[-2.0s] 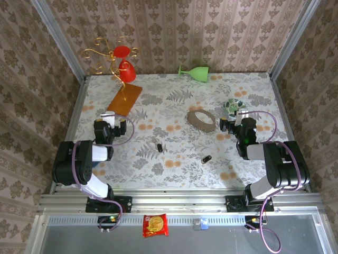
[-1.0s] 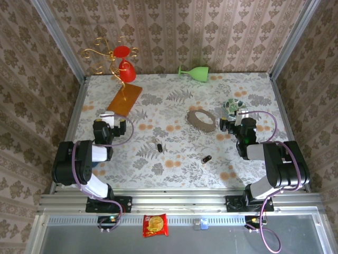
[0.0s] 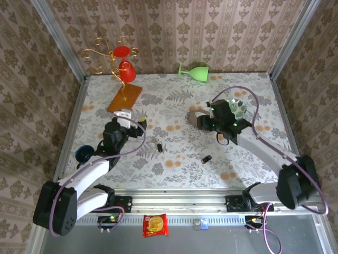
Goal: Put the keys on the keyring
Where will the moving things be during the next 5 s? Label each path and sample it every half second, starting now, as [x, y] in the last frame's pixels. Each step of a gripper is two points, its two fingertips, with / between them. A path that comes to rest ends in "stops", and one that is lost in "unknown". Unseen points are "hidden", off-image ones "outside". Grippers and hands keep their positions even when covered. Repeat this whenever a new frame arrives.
metal keyring holder plate with small rings: [202, 121] [202, 121] [202, 121] [202, 121] [203, 122] [211, 133] [190, 132] [186, 135] [190, 138] stops
robot's left gripper: [126, 114]/[143, 118] [149, 122]/[164, 126] [149, 120]/[164, 124] [150, 119]/[165, 123] [149, 119]/[164, 123] [148, 120]/[163, 123] [143, 117]/[159, 120] [138, 120]/[153, 122] [151, 118]/[161, 126] [172, 118]/[171, 127] [176, 126]/[173, 132]
robot's right gripper: [200, 120]/[211, 120] [193, 116]/[201, 116] [194, 116]/[200, 117] [196, 123]/[200, 123] [197, 126]/[200, 126] [204, 136]/[204, 136] [185, 131]/[186, 131] [189, 146]/[192, 143] [195, 132]/[201, 130] [203, 130]/[209, 130] [205, 133]/[211, 132]

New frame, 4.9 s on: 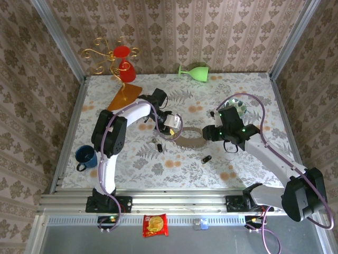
robot's left gripper: [176, 126]/[173, 133] [176, 129]/[173, 134] [178, 128]/[176, 132] [177, 131]/[174, 134] [176, 132]/[174, 136] [175, 135]/[174, 136] [174, 136]/[174, 136] [175, 134]/[175, 134] [177, 131]/[177, 133] [180, 130]/[179, 135] [180, 131]/[179, 136]

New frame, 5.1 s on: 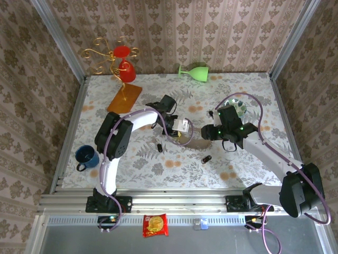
metal keyring holder plate with small rings: [194, 139] [194, 139] [194, 139] [194, 138] [193, 135] [191, 131] [183, 127] [176, 126] [171, 130] [169, 136] [168, 139]
robot's left gripper: [180, 130]/[179, 135] [159, 107]/[164, 113] [149, 107]/[155, 110] [150, 107]/[156, 110] [151, 108]/[157, 111] [145, 99]/[152, 103] [147, 89]/[153, 96] [159, 108]/[161, 113] [162, 121]/[163, 129] [159, 126]/[160, 133] [162, 130]/[161, 135]
robot's right gripper: [203, 132]/[209, 132] [184, 131]/[191, 131] [181, 133]/[186, 133] [180, 133]/[184, 133] [182, 133]/[182, 133] [181, 117]/[181, 117] [175, 112]/[175, 112] [170, 119]/[171, 119] [168, 123]/[168, 122] [167, 126]/[167, 125] [166, 128]/[166, 128]

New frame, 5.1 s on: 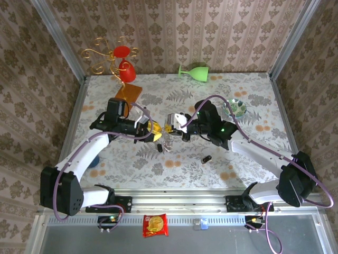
robot's left gripper: [162, 130]/[161, 135] [162, 134]/[162, 138] [155, 126]/[156, 132] [160, 126]/[161, 131] [162, 130]/[162, 130] [163, 130]/[163, 131] [165, 135]/[165, 135] [165, 135]/[165, 135] [166, 132]/[166, 135] [163, 130]/[163, 130] [163, 119]/[163, 119]
robot's right gripper: [165, 129]/[165, 128] [165, 128]/[165, 128] [165, 129]/[165, 128] [164, 131]/[164, 130] [163, 131]/[163, 130] [172, 134]/[173, 127] [169, 136]/[170, 130] [168, 136]/[169, 134] [167, 136]/[167, 135] [174, 131]/[175, 127] [164, 141]/[165, 140]

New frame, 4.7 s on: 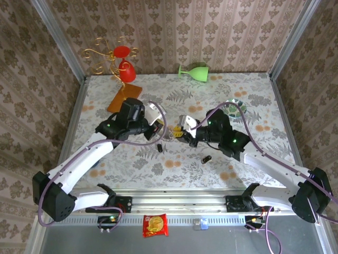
metal keyring holder plate with small rings: [168, 133] [163, 137] [161, 140] [161, 141] [161, 142] [160, 143] [160, 143] [162, 141] [165, 141] [167, 144] [167, 146]
robot's left gripper: [163, 124]/[163, 124] [163, 122]/[163, 122] [161, 133]/[161, 132] [161, 134]/[161, 133] [161, 134]/[161, 134] [161, 134]/[161, 134] [161, 134]/[162, 131] [139, 113]/[146, 109] [152, 122]/[156, 131] [164, 132]/[164, 139] [167, 134]/[167, 138]
robot's right gripper: [173, 134]/[174, 130] [165, 138]/[166, 135] [164, 132]/[166, 127] [164, 138]/[166, 133] [162, 138]/[164, 134] [161, 137]/[163, 133] [162, 134]/[162, 134] [164, 134]/[164, 133] [168, 132]/[168, 132] [169, 136]/[169, 136] [168, 137]/[168, 137]

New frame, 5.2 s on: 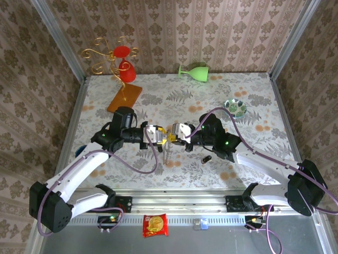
metal keyring holder plate with small rings: [167, 146] [167, 146] [170, 147] [171, 147] [170, 149] [173, 150] stops
robot's left gripper: [166, 134]/[166, 140] [166, 136]/[166, 139] [168, 138]/[168, 138] [170, 138]/[170, 138] [171, 139]/[171, 139] [172, 140]/[172, 140] stops
robot's right gripper: [168, 138]/[168, 137] [168, 138]/[168, 138] [169, 138]/[170, 133] [186, 134]/[190, 129] [202, 140]/[209, 140] [207, 160]/[212, 160] [201, 159]/[207, 159] [203, 158]/[205, 158] stops

